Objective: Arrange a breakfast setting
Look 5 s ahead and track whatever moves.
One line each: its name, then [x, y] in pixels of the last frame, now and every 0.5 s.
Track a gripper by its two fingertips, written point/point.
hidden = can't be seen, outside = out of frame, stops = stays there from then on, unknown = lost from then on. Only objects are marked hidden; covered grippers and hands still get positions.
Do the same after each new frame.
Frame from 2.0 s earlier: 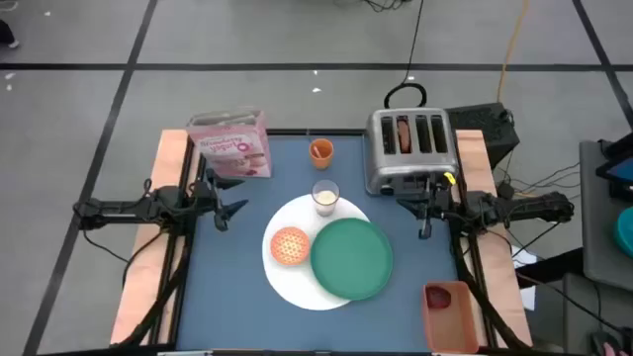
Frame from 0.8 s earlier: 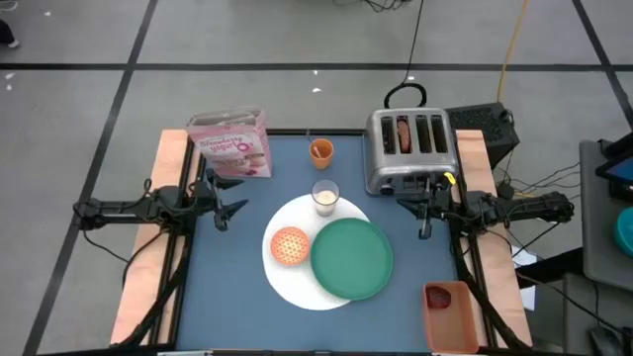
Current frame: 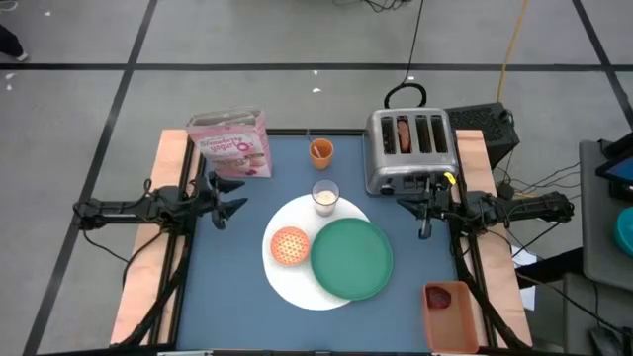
robot's left gripper: [245, 184]/[248, 199] [224, 165]/[228, 182] [210, 139]/[218, 158] [196, 118]/[210, 137] [187, 119]/[203, 137] [195, 118]/[211, 136] [202, 117]/[217, 134] [204, 125]/[218, 141] [209, 133]/[221, 149] [210, 135]/[221, 151] [211, 137]/[217, 147]

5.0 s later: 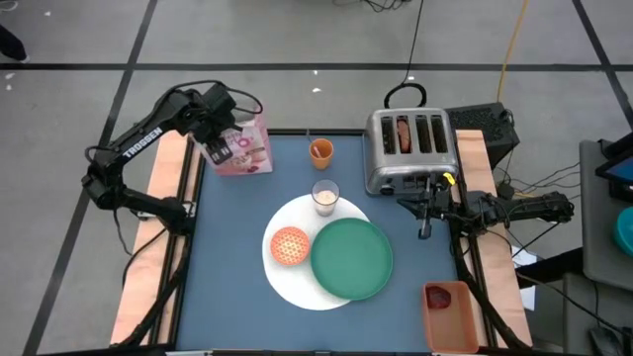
pink cereal box: [233, 141] [233, 141] [234, 140] [237, 131] [248, 115] [261, 103] [269, 110] [274, 117] [285, 120] [313, 133] [344, 146]
robot's left gripper: [211, 137]/[217, 147] [214, 140]/[216, 143] [215, 141]/[215, 141] [216, 132]/[216, 133] [218, 120]/[218, 120] [223, 112]/[223, 112] [230, 120]/[230, 120] [233, 127]/[233, 127] [242, 132]/[242, 132] [271, 143]/[271, 144] [302, 152]/[302, 152]
robot's right gripper: [398, 201]/[398, 201] [398, 201]/[398, 201] [398, 201]/[398, 201] [398, 201]/[398, 201] [398, 201]/[398, 201] [398, 200]/[398, 200] [398, 203]/[398, 197] [398, 202]/[399, 189] [404, 196]/[405, 182] [398, 198]/[401, 181] [397, 200]/[400, 182]

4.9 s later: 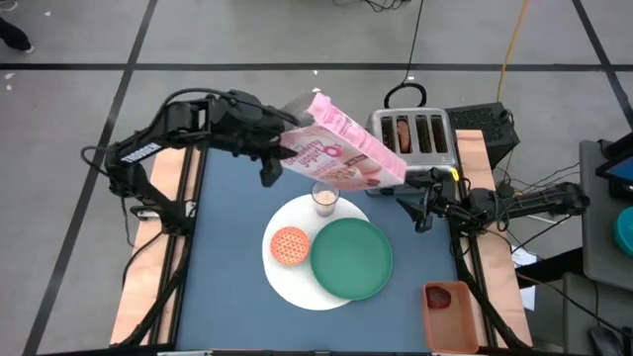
pink cereal box: [339, 144] [361, 151] [375, 156] [383, 160] [393, 164] [399, 164] [400, 163] [401, 162] [400, 163] [397, 164] [390, 167]
robot's left gripper: [297, 152]/[297, 152] [315, 159]/[315, 159] [327, 163]/[327, 163] [335, 167]/[335, 167] [346, 171]/[346, 171] [352, 171]/[352, 171] [352, 170]/[352, 171] [352, 170]/[352, 172] [350, 165]/[354, 177] [344, 164]/[348, 177] [327, 154]/[330, 168]

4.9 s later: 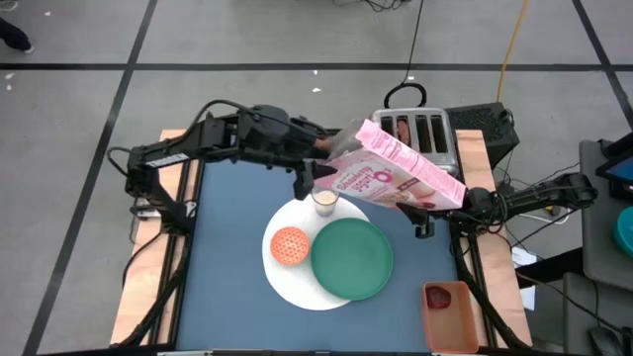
pink cereal box: [390, 167] [389, 167] [388, 170] [382, 182] [368, 199] [356, 211] [349, 216] [345, 221] stops
robot's left gripper: [331, 155]/[334, 169] [301, 149]/[305, 164] [273, 177]/[278, 191] [256, 185]/[261, 196] stops
robot's right gripper: [399, 202]/[399, 187] [399, 202]/[399, 187] [399, 202]/[399, 187] [398, 211]/[395, 196] [394, 224]/[389, 210] [382, 227]/[379, 213] [380, 231]/[377, 217] stops

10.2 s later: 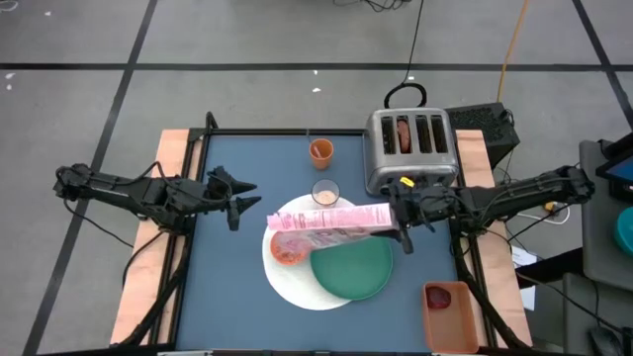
pink cereal box: [331, 226] [330, 222] [330, 218] [335, 208] [346, 193] [356, 179] [360, 173] stops
robot's left gripper: [257, 186]/[261, 197] [257, 186]/[261, 197] [245, 177]/[248, 189] [240, 177]/[244, 188] [240, 177]/[244, 189] [248, 179]/[252, 191] [259, 182]/[262, 195] [260, 186]/[263, 198] [259, 182]/[263, 201] [268, 184]/[272, 208] [290, 181]/[295, 208]
robot's right gripper: [371, 233]/[368, 218] [370, 232]/[367, 217] [369, 228]/[367, 213] [368, 225]/[366, 211] [372, 218]/[370, 203] [380, 203]/[380, 186] [383, 200]/[383, 183] stops

